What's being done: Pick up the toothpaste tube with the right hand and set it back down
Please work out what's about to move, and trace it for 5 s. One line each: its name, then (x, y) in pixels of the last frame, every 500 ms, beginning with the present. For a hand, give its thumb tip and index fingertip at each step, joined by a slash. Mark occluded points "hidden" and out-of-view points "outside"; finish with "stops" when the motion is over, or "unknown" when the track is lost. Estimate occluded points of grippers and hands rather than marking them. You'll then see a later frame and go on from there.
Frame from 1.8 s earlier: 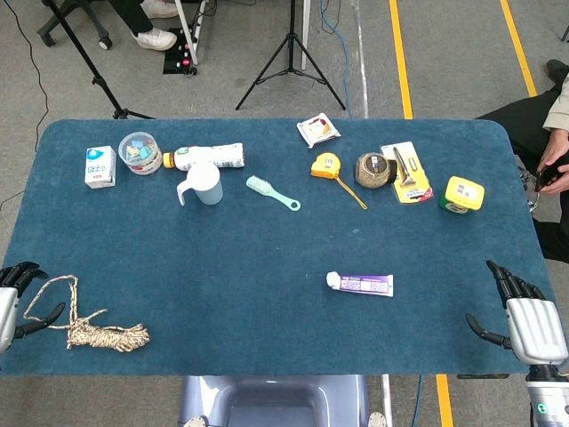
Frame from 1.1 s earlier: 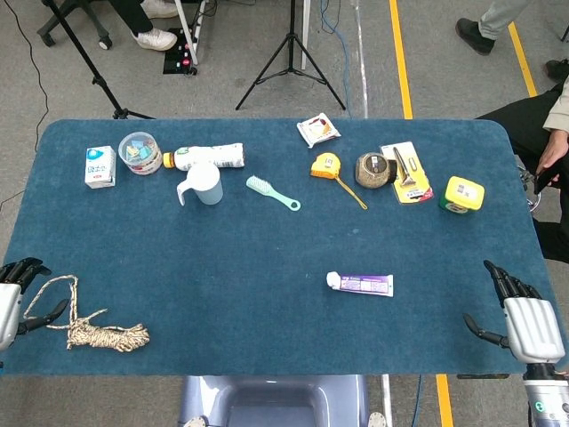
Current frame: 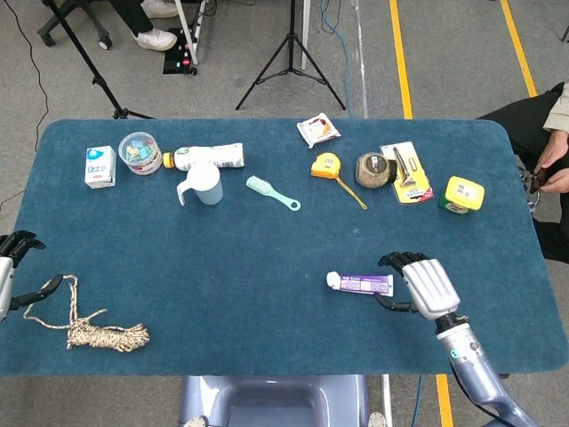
purple toothpaste tube: (360, 284) (360, 284) (360, 284) (360, 284) (360, 284) (360, 283) (360, 281) (358, 279) (352, 279) (344, 281) (336, 281)
left robot hand: (61, 275)/(45, 246) (60, 264)/(43, 235) (58, 267)/(42, 239) (55, 271)/(39, 242) (51, 272)/(35, 244) (47, 273)/(30, 244) (43, 273)/(25, 245) (42, 274)/(24, 245) (58, 274)/(42, 245) (91, 276)/(79, 246) (158, 275)/(152, 246)
right robot hand: (375, 294)/(379, 263) (357, 295)/(360, 264) (355, 294)/(359, 266) (353, 294)/(358, 267) (352, 293)/(360, 271) (353, 291)/(360, 272) (354, 288)/(360, 271) (352, 284)/(359, 270) (346, 283)/(354, 270) (337, 286)/(345, 273) (330, 286)/(337, 272)

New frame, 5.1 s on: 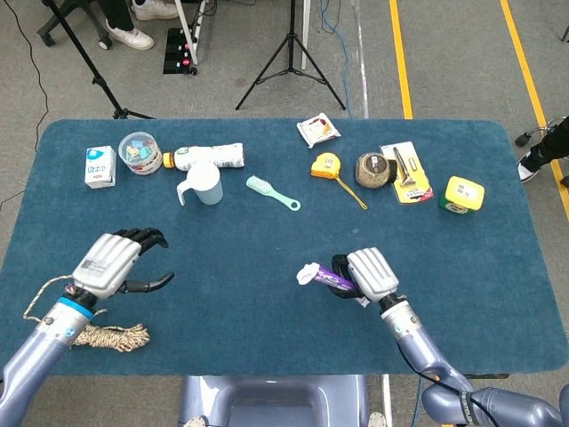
purple toothpaste tube: (334, 281) (329, 277) (328, 273) (325, 275) (321, 281) (318, 283) (322, 285) (324, 288) (316, 288) (311, 286) (310, 284)
left robot hand: (172, 274)/(167, 246) (219, 281)/(229, 225) (250, 283)/(262, 224) (276, 282)/(283, 225) (288, 280)/(290, 226) (295, 279)/(295, 228) (291, 269)/(288, 220) (288, 262)/(285, 220) (293, 246)/(296, 219) (309, 240)/(315, 221) (320, 239)/(327, 222)
right robot hand: (328, 286)/(336, 272) (322, 282)/(332, 269) (321, 277)/(332, 265) (318, 280)/(329, 267) (314, 284)/(325, 272) (311, 288)/(321, 274) (315, 290)/(326, 276) (316, 294)/(327, 279) (306, 293)/(318, 276) (300, 290)/(311, 273) (298, 288)/(310, 271)

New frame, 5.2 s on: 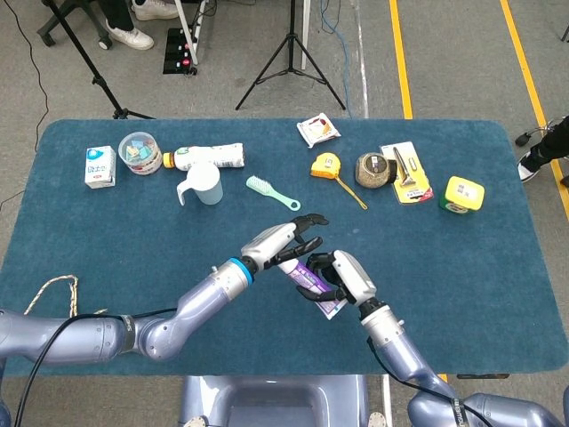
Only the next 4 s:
purple toothpaste tube: (310, 284) (313, 283) (323, 280) (334, 276) (334, 273) (318, 284) stops
left robot hand: (321, 238)/(328, 222) (323, 236)/(331, 222) (310, 227)/(320, 211) (271, 216)/(279, 191) (221, 227)/(226, 191) (188, 233)/(189, 195) (124, 256)/(108, 227) (86, 278)/(66, 248) (76, 296)/(56, 265)
right robot hand: (297, 287)/(309, 270) (299, 284)/(311, 268) (307, 281)/(320, 265) (321, 278)/(329, 262) (325, 278)/(324, 255) (326, 269)/(330, 229) (399, 243)/(410, 240) (444, 266)/(454, 266) (471, 283)/(482, 286)

